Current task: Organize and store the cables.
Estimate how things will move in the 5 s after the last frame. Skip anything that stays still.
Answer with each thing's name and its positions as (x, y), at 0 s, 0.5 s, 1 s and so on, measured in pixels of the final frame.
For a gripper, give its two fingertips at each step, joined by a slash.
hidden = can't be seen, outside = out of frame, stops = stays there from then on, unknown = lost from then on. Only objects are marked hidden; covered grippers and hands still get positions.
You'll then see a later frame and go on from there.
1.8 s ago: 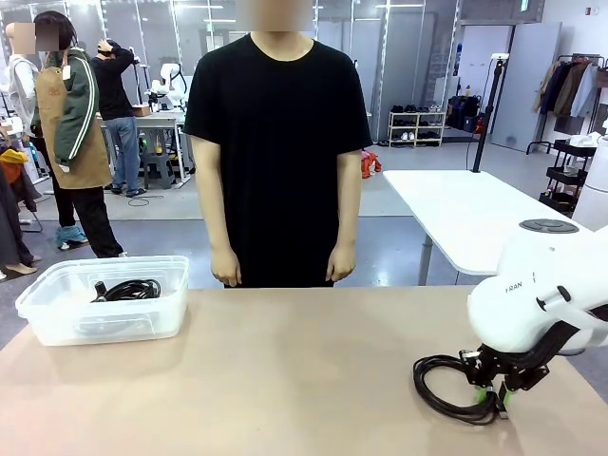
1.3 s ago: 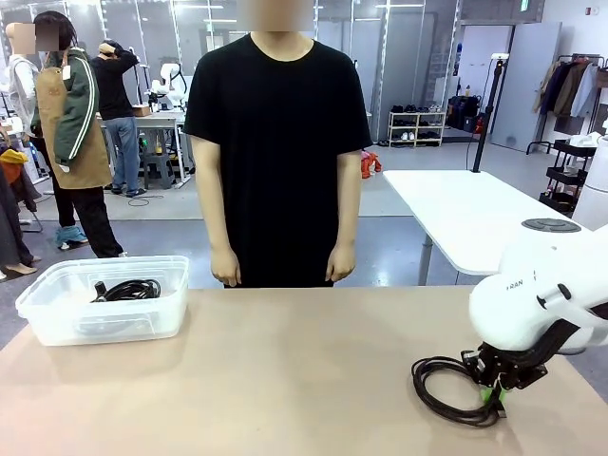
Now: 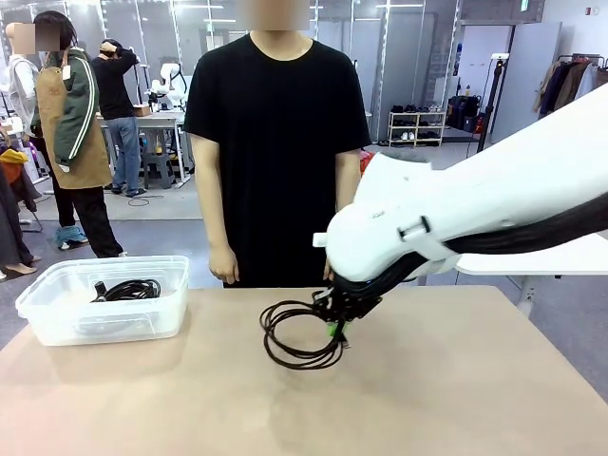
coiled black USB cable: (303, 334) (279, 365) (276, 376) (278, 383) stops
robot's left gripper: outside outside outside outside outside/(8, 296) (101, 327)/(106, 299) (212, 338)/(192, 320) (284, 337)/(250, 327) (295, 333)/(260, 325) (299, 333)/(263, 326) (328, 345)/(284, 346)
robot's right gripper: (341, 329)/(334, 329) (307, 358)/(300, 359) (321, 356)/(286, 364) (327, 349)/(288, 358) (351, 326)/(313, 333) (433, 315)/(401, 322) (530, 308)/(517, 326) (596, 325)/(600, 353) (606, 331)/outside stops

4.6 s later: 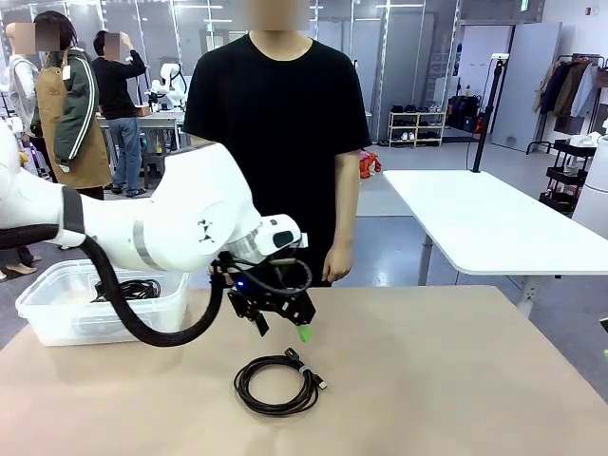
coiled black USB cable: (278, 384) (278, 384) (278, 384) (278, 384) (278, 384) (272, 378) (250, 350) (206, 312) (196, 303) (174, 291) (122, 274)
robot's left gripper: (305, 335)/(267, 330) (329, 343)/(285, 349) (320, 347)/(282, 363) (315, 359)/(285, 374) (307, 367)/(290, 376) (301, 368)/(296, 371) (289, 334)/(283, 336) (249, 295)/(242, 296) (237, 294)/(230, 294) (234, 290)/(227, 290) (159, 269)/(153, 269)

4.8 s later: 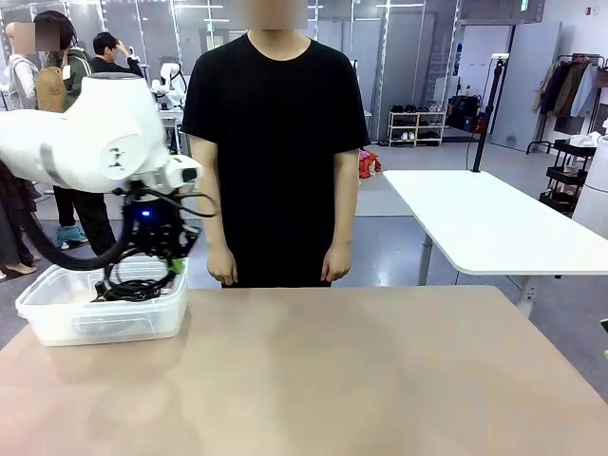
coiled black USB cable: (140, 273) (95, 276) (106, 283) (116, 288) stops
robot's left gripper: (188, 270)/(182, 270) (135, 272)/(129, 272) (138, 280)/(133, 280) (151, 281)/(130, 282) (163, 272)/(132, 274) (166, 268)/(129, 271) (167, 269)/(130, 271) (167, 269)/(130, 271) (167, 260)/(130, 262) (111, 253)/(85, 245) (29, 294)/(16, 270)

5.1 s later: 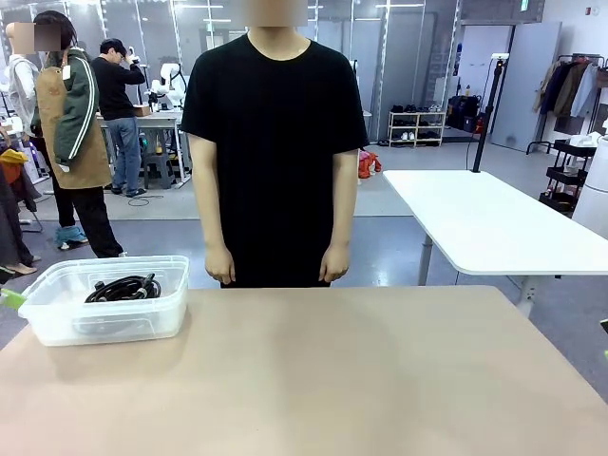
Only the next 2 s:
robot's left gripper: (21, 302)/(11, 277) (8, 314)/(3, 288) stops

